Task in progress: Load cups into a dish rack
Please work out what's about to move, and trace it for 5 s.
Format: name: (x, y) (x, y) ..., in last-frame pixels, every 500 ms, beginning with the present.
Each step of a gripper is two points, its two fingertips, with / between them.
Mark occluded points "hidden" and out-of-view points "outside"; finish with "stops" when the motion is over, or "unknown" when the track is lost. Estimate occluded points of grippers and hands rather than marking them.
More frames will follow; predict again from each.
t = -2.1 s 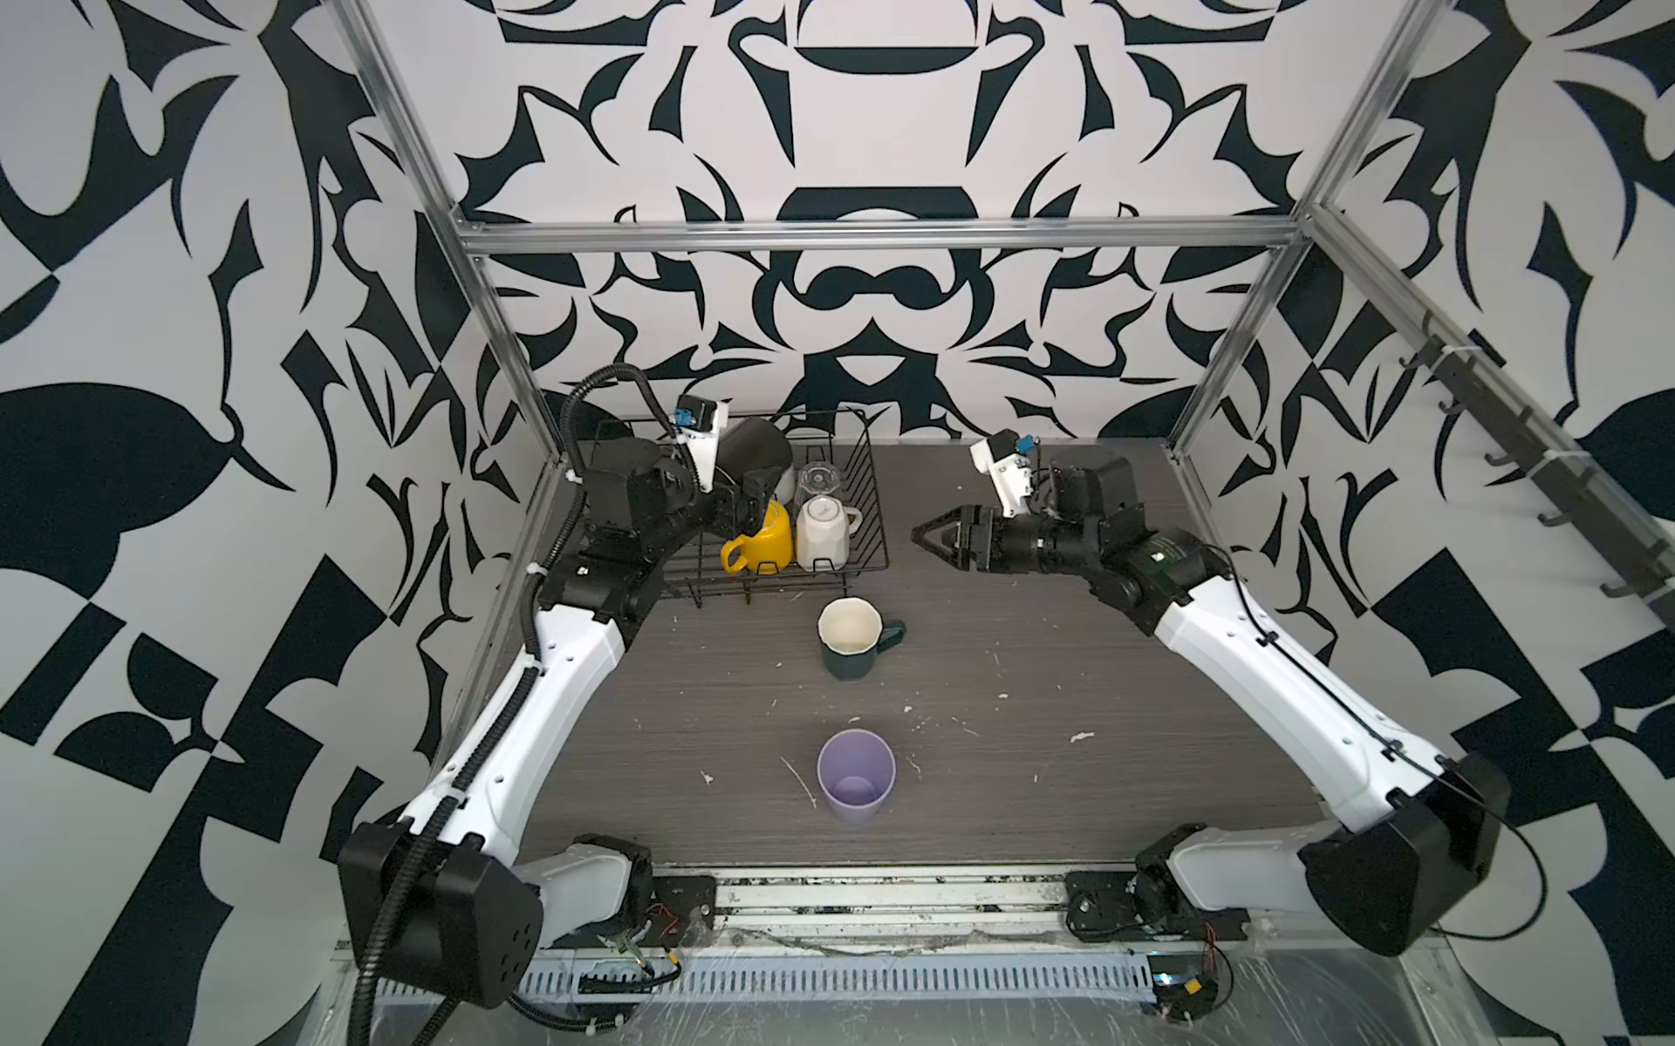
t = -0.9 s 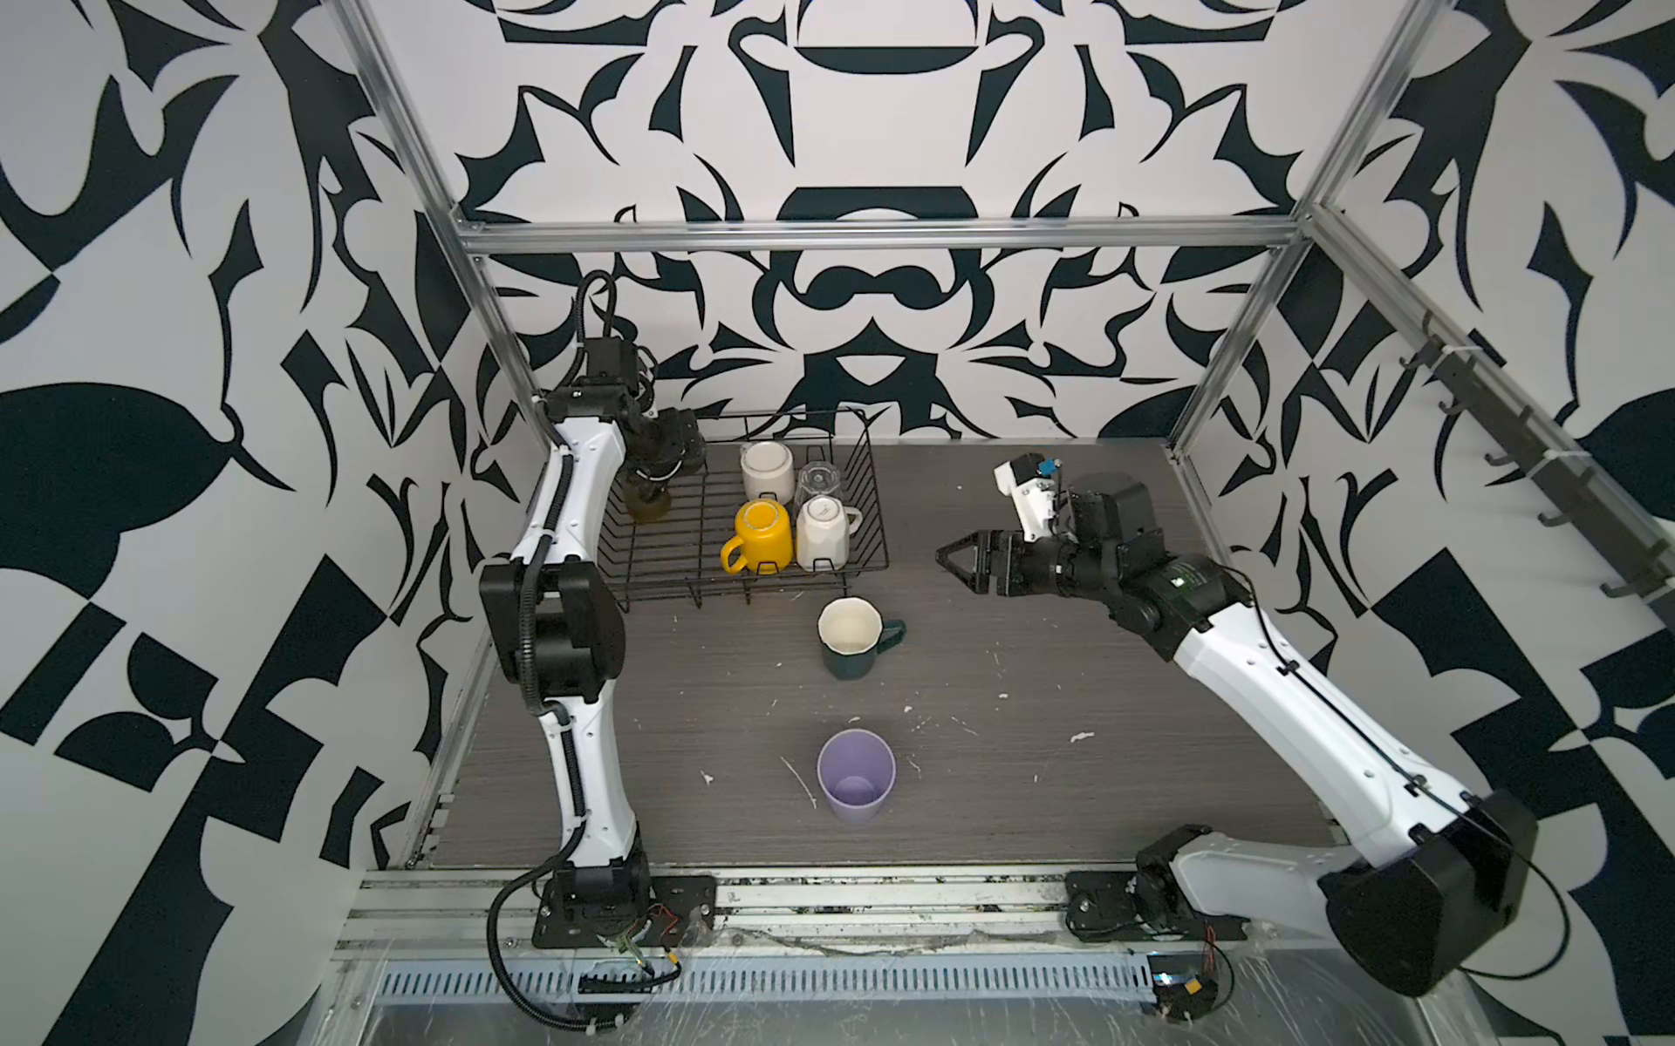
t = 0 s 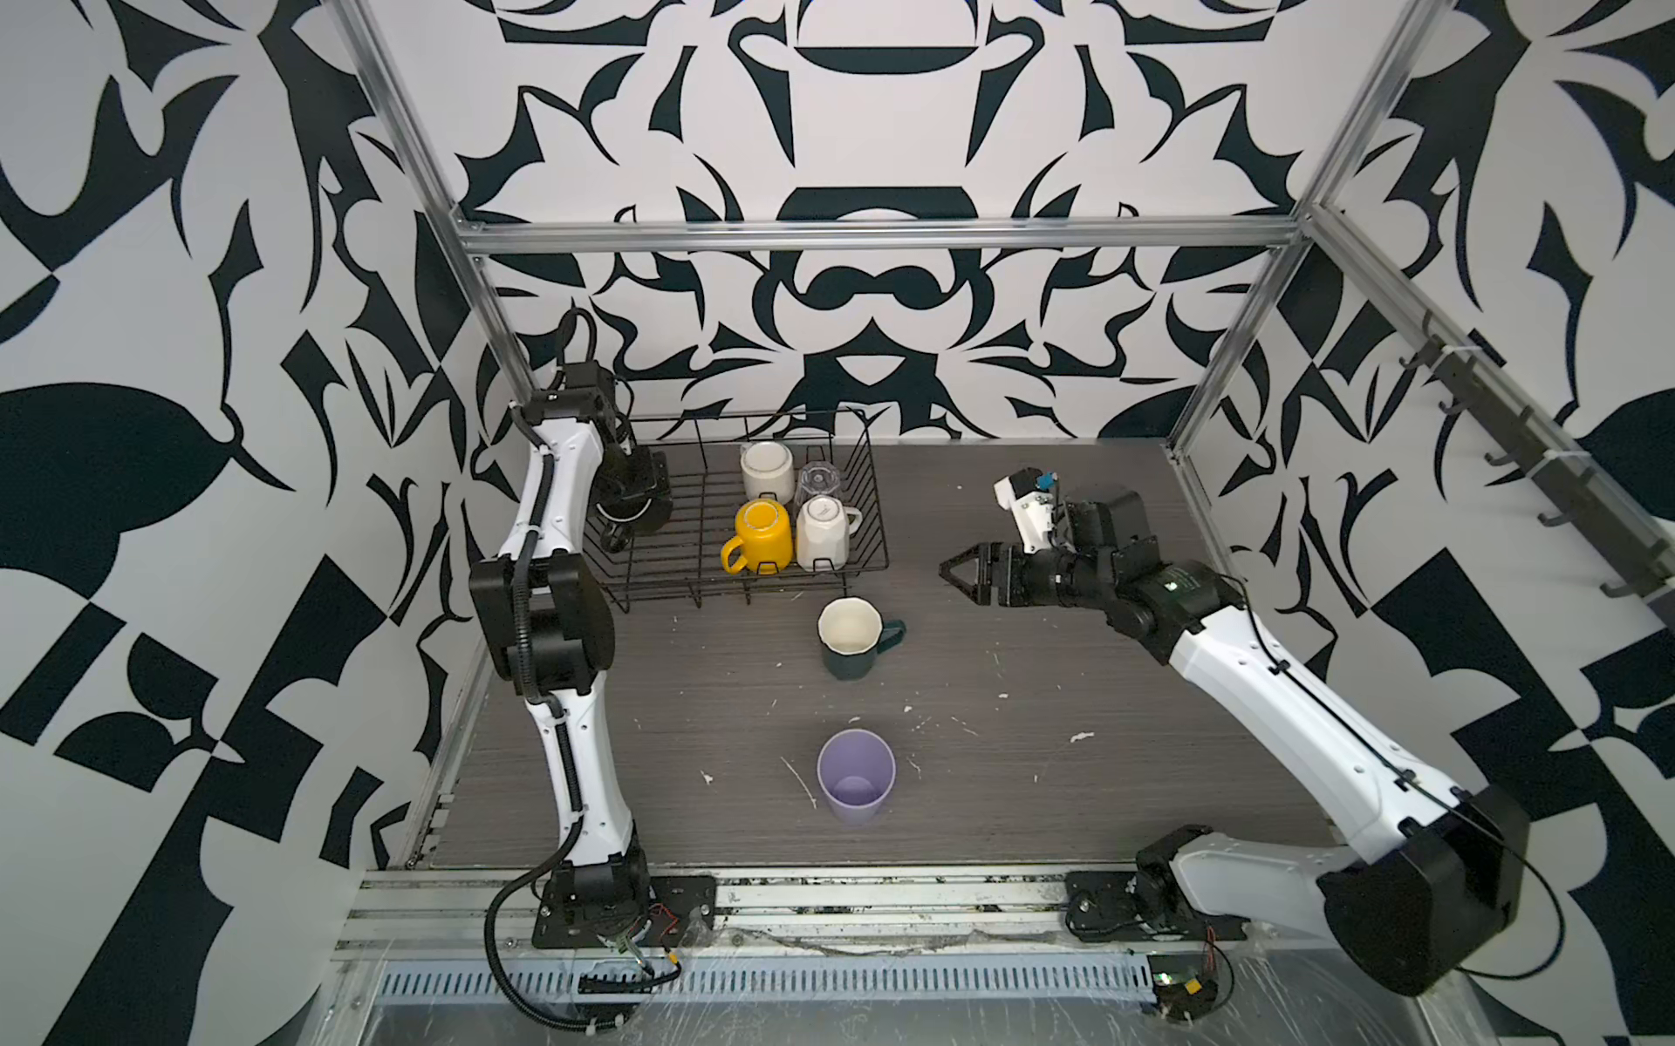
black mug: (628, 499) (633, 518) (636, 526) stops
left gripper: (657, 499)/(607, 486) (665, 513)/(612, 505) (667, 518)/(612, 513) (668, 520)/(612, 515) (671, 519)/(612, 513) (677, 509)/(608, 504) (651, 461)/(607, 435) (643, 479)/(613, 442) (641, 516)/(621, 473) (645, 534)/(628, 486) (651, 549)/(637, 495)
right gripper: (940, 570)/(942, 562) (940, 573)/(942, 565) (940, 575)/(943, 567) (942, 575)/(945, 567) (943, 576)/(945, 568) (944, 580)/(947, 570) (934, 604)/(933, 589) (907, 617)/(912, 613) (875, 626)/(891, 638) stops

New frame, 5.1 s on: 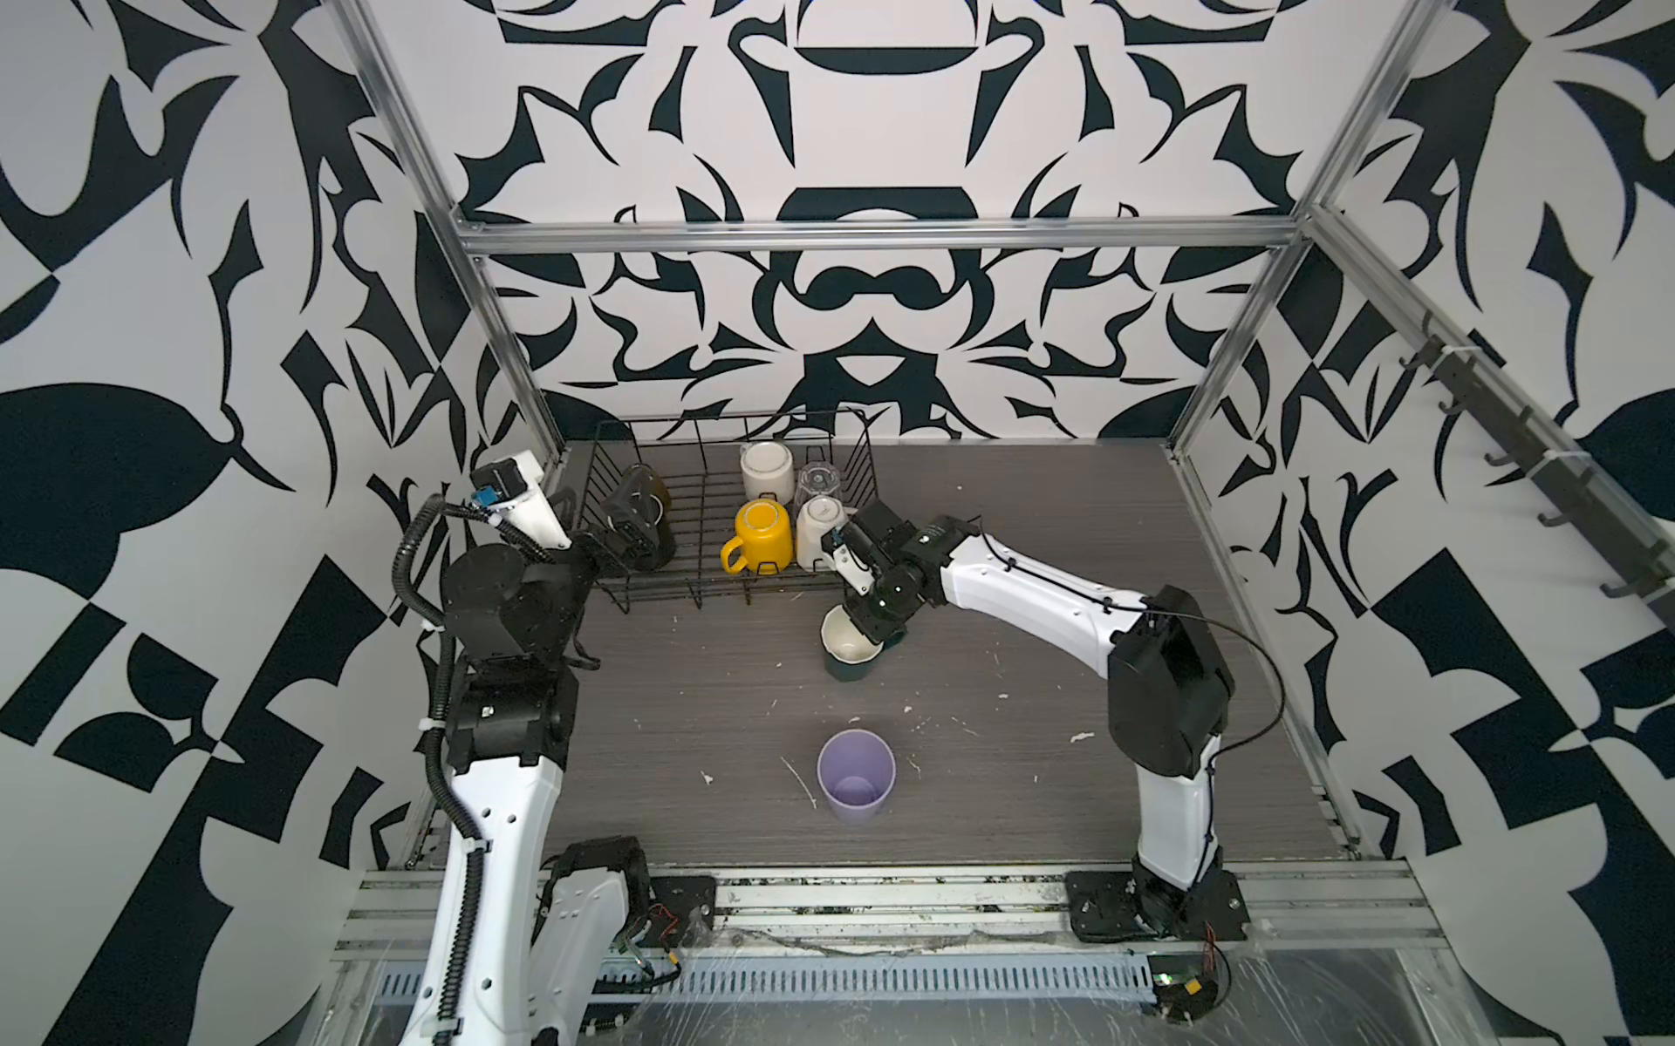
dark green mug: (856, 641) (902, 577) (913, 530) (872, 510) (834, 529) (811, 536) (803, 535) (801, 531) (801, 529) (790, 499) (738, 418)
left gripper: (652, 552)/(639, 497) (701, 552)/(684, 507) (752, 560)/(730, 522) (806, 581)/(775, 544) (810, 582)/(780, 539) (814, 586)/(788, 533) (810, 582)/(788, 530) (803, 575)/(790, 528) (803, 574)/(790, 527) (796, 545)/(780, 499) (759, 457)/(742, 415)
right gripper: (872, 635)/(882, 643) (922, 575)/(928, 573) (941, 530)/(943, 522) (913, 507)/(913, 499) (876, 521)/(876, 513) (853, 528)/(853, 520) (847, 525)/(847, 517) (845, 524)/(845, 514) (849, 527)/(849, 509) (875, 522)/(876, 505) (923, 522)/(926, 511)

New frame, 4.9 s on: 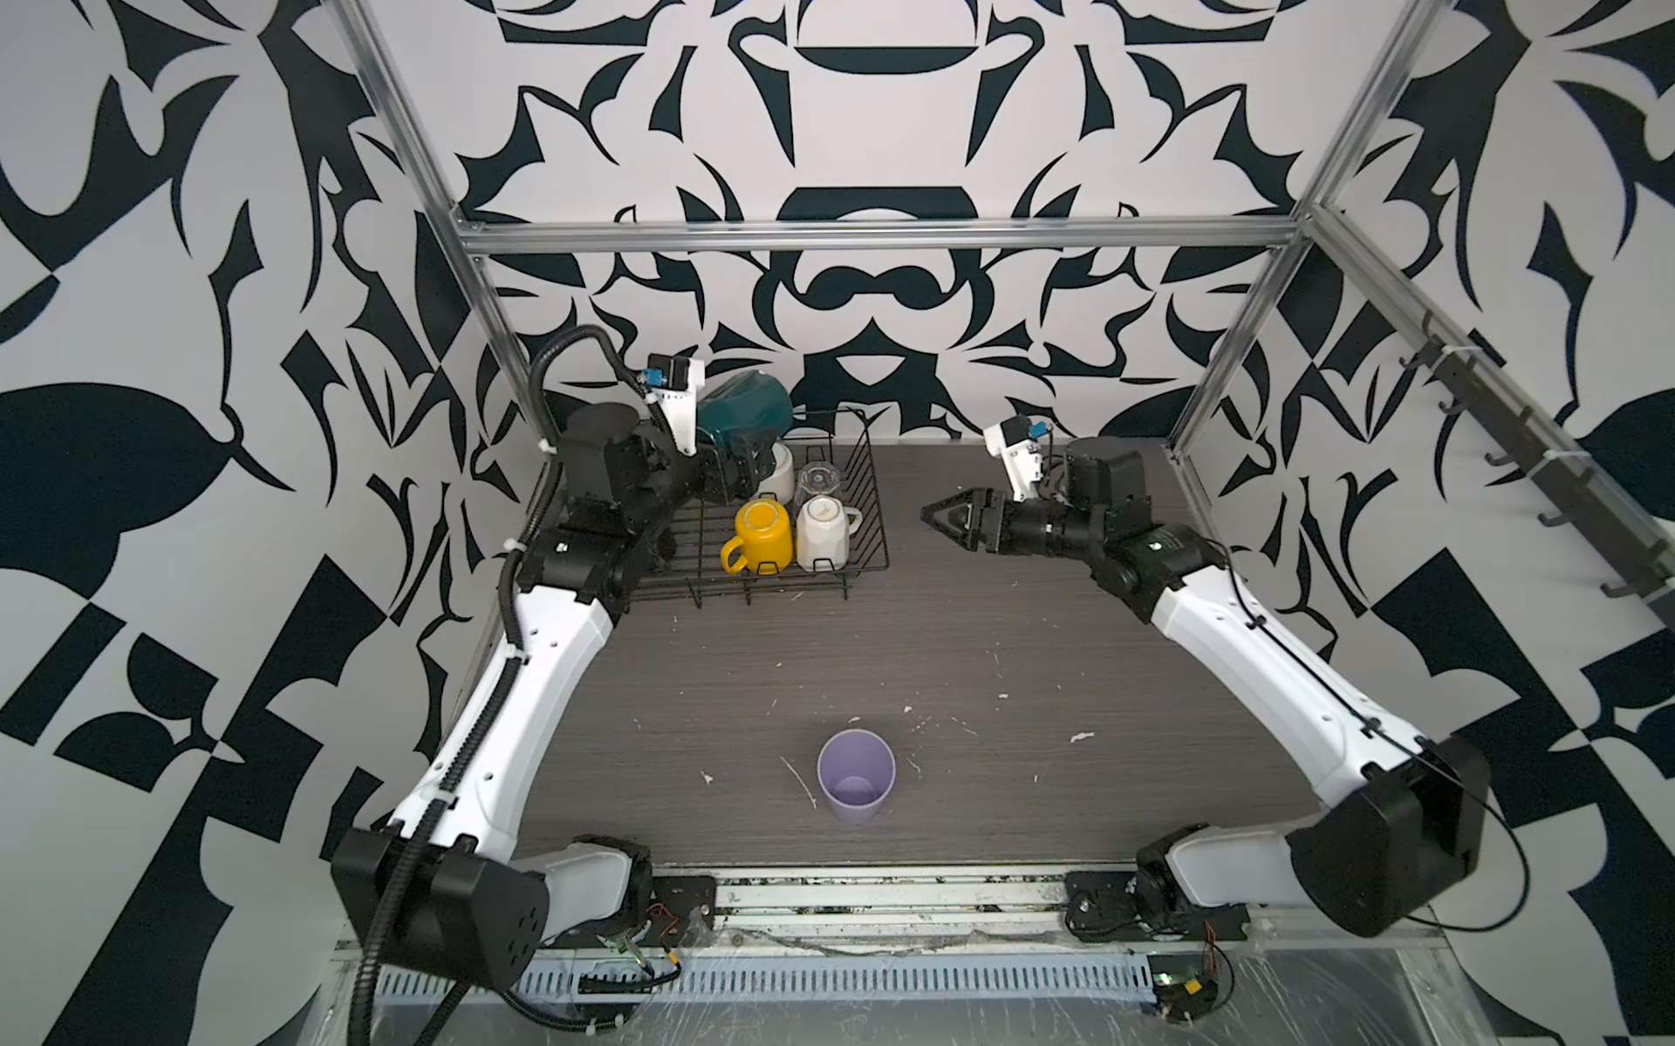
dark green mug: (746, 413) (704, 439) (690, 442) (692, 453) (697, 470) stops
left gripper: (767, 458)/(749, 416) (730, 455)/(714, 414) (716, 449)/(686, 417) (721, 453)/(673, 434) (725, 468)/(673, 455) (728, 476)/(673, 465) (731, 475)/(671, 464) (731, 461)/(675, 442) (720, 432)/(694, 390) (705, 465)/(686, 407) (688, 498)/(667, 441)
right gripper: (921, 518)/(924, 507) (932, 537)/(935, 527) (941, 564)/(943, 554) (947, 586)/(950, 575) (947, 596)/(950, 586) (947, 596)/(949, 586) (945, 596)/(947, 586) (936, 617)/(935, 605) (913, 670)/(905, 654) (891, 749)/(886, 737) (873, 762)/(893, 776)

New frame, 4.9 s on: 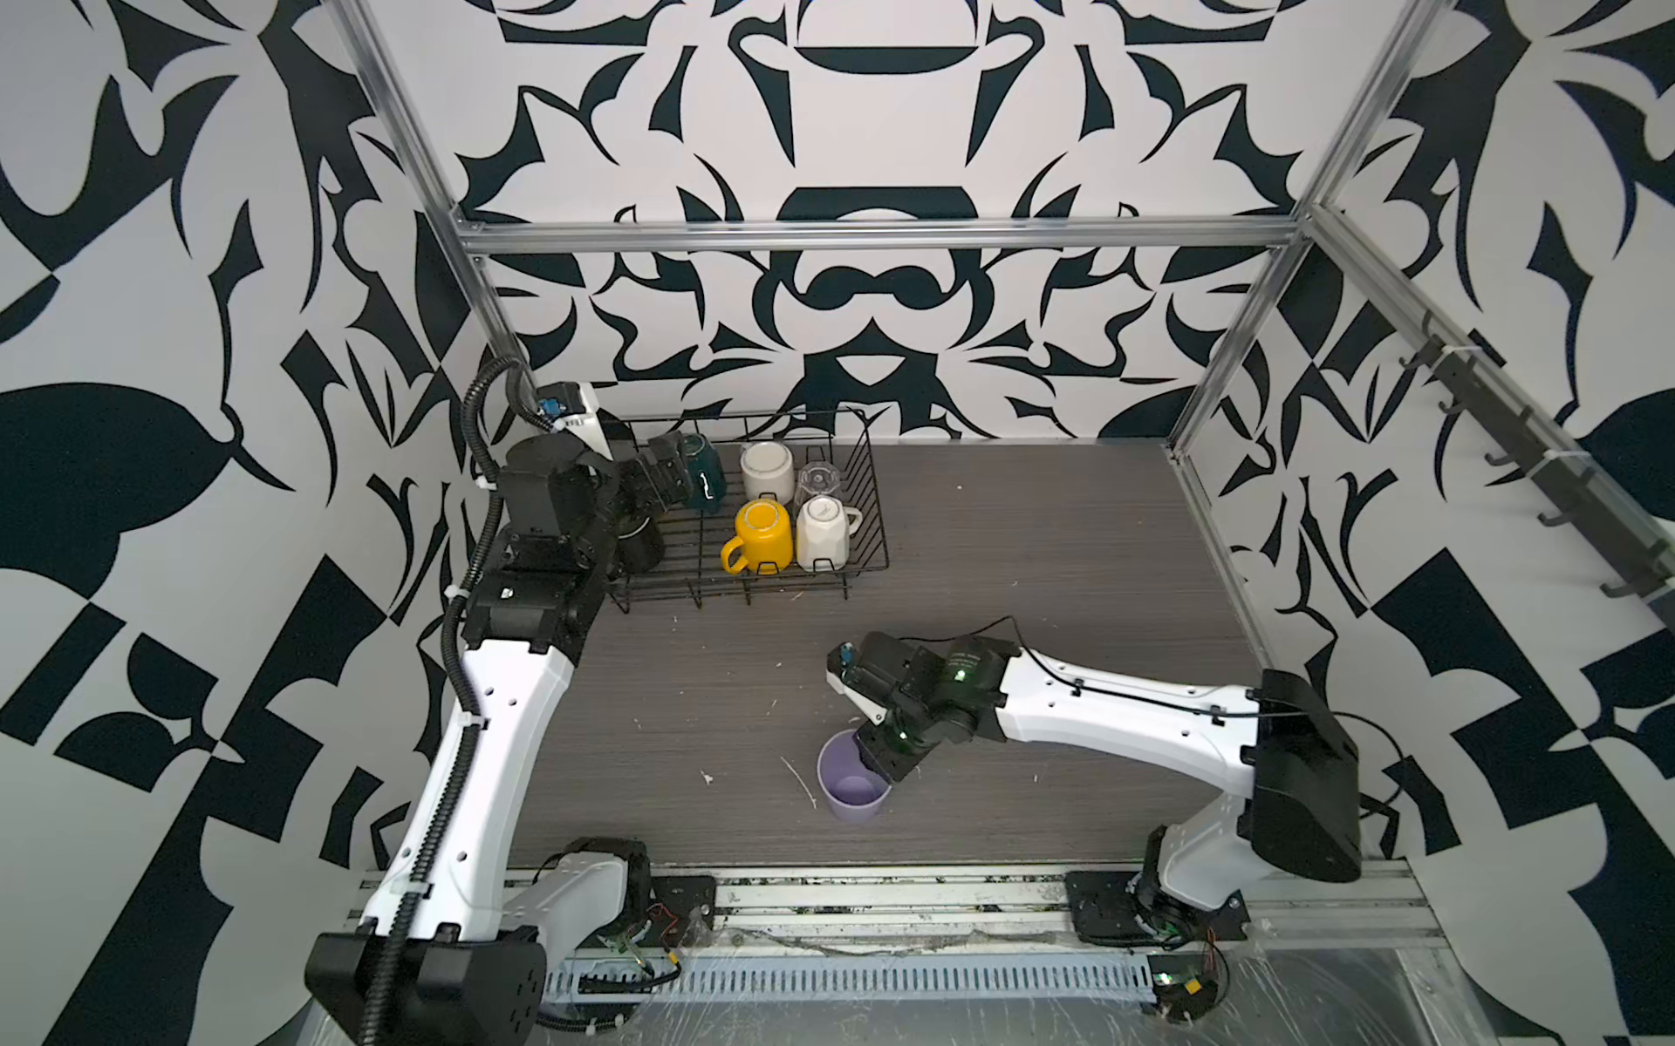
purple cup: (856, 771) (860, 753) (909, 598) (891, 544) (860, 525) (819, 537) (797, 539) (793, 531) (788, 524) (776, 514) (741, 499)
left gripper: (688, 494)/(667, 437) (688, 522)/(667, 471) (743, 587)/(758, 526) (781, 580)/(770, 515) (797, 576)/(781, 515) (801, 577)/(783, 517) (800, 580)/(782, 519) (799, 569)/(779, 516) (797, 557)/(777, 512) (787, 543)/(766, 504) (755, 519)/(734, 481)
right gripper: (872, 764)/(892, 779) (883, 750)/(895, 758) (939, 600)/(943, 592) (934, 548)/(936, 538) (909, 526)/(909, 518) (867, 535)/(867, 526) (851, 536)/(851, 525) (862, 527)/(863, 515) (874, 517)/(876, 505) (888, 516)/(891, 503) (911, 537)/(914, 525)

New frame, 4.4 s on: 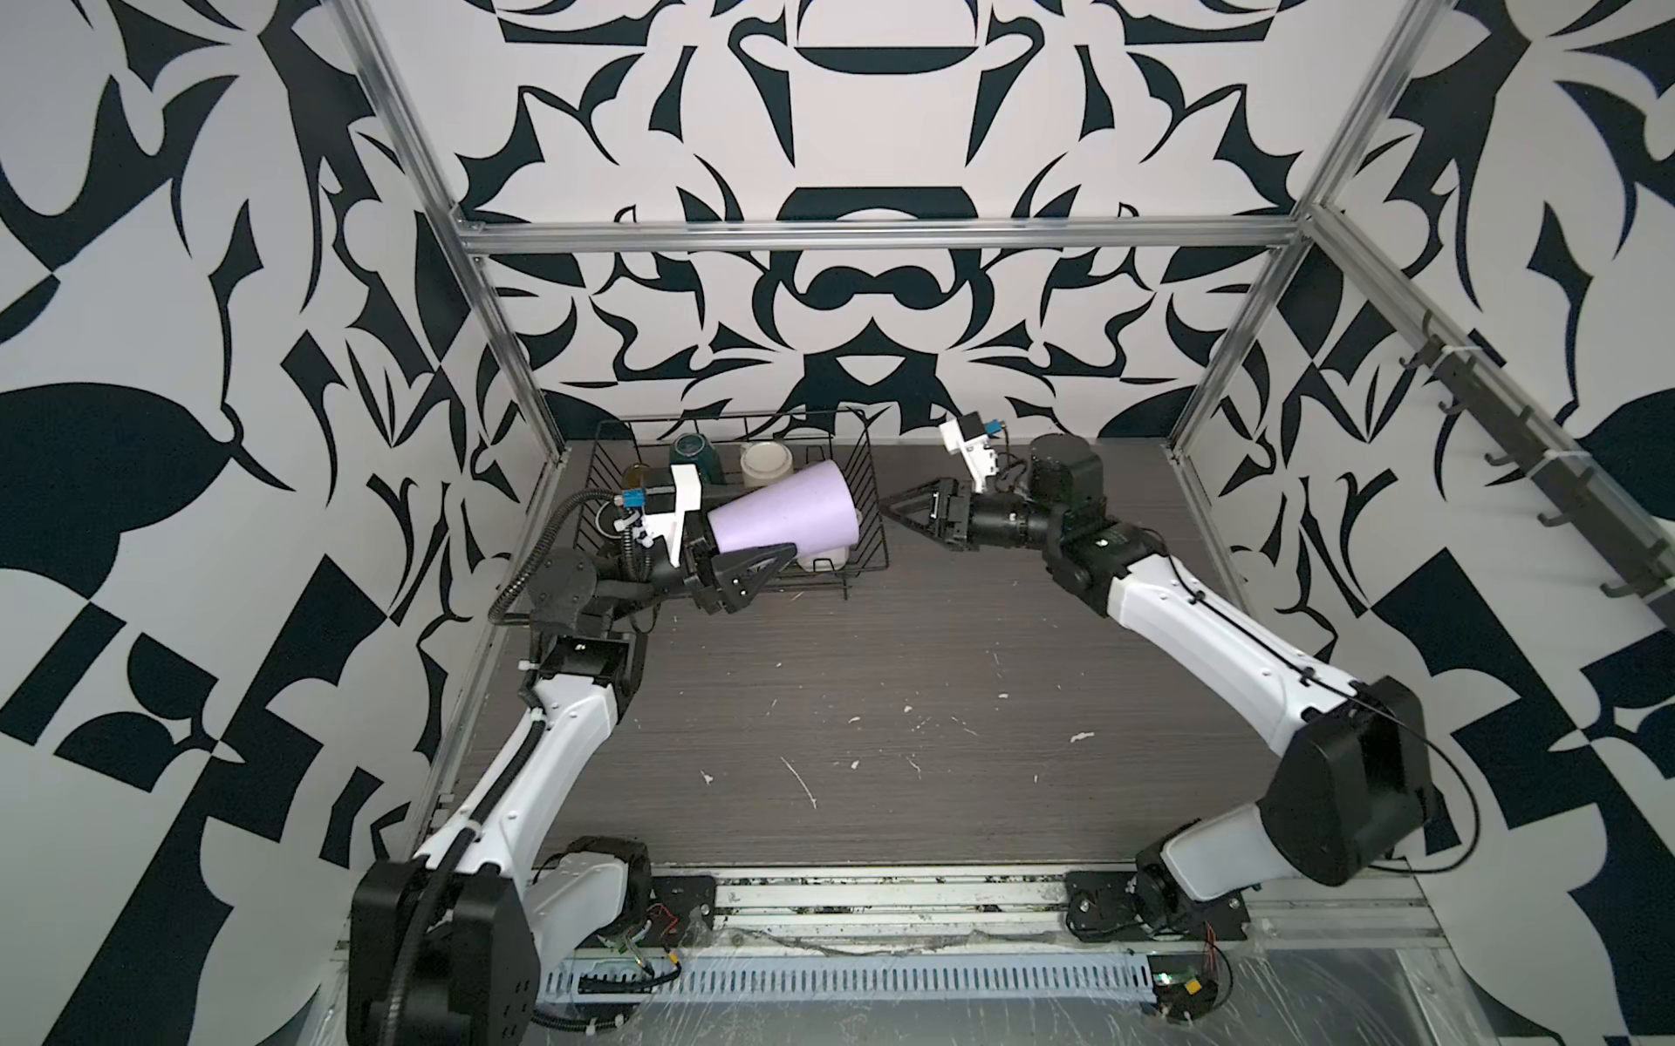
purple cup: (785, 518) (750, 503) (715, 488) (691, 484) (689, 497) (690, 511) (693, 521) stops
left gripper: (796, 549)/(775, 510) (763, 525)/(742, 487) (731, 501)/(710, 464) (715, 484)/(673, 460) (716, 489)/(665, 475) (720, 498)/(664, 491) (724, 505)/(666, 500) (729, 506)/(663, 501) (726, 504)/(662, 492) (707, 541)/(673, 505) (696, 564)/(637, 547)
right gripper: (882, 510)/(885, 497) (905, 531)/(908, 519) (928, 552)/(931, 541) (945, 565)/(947, 554) (947, 567)/(949, 556) (947, 567)/(950, 557) (947, 567)/(950, 557) (947, 567)/(950, 557) (961, 572)/(964, 559) (1031, 596)/(1034, 567) (1038, 599)/(1070, 577)

